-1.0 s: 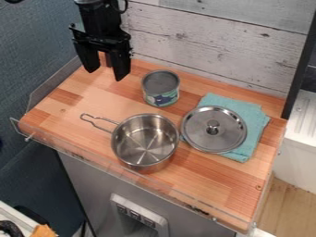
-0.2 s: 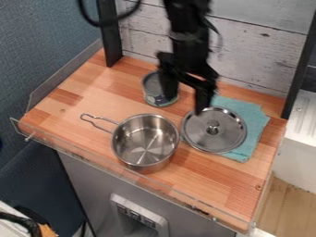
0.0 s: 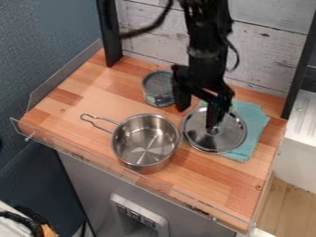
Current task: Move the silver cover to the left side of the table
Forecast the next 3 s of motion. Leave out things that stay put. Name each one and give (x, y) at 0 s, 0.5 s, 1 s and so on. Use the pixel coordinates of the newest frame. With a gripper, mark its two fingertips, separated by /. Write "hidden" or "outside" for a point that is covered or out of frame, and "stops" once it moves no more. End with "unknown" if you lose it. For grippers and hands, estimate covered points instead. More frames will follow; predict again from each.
silver pot lid: (214, 129) (214, 129) (214, 129) (164, 99) (115, 69) (93, 84) (95, 93)
black robot gripper: (182, 110)/(211, 128) (196, 124)/(219, 138) (207, 131)/(217, 136) (157, 98)/(168, 102) (108, 65)/(119, 68) (87, 84)/(97, 85) (88, 93)/(99, 95)

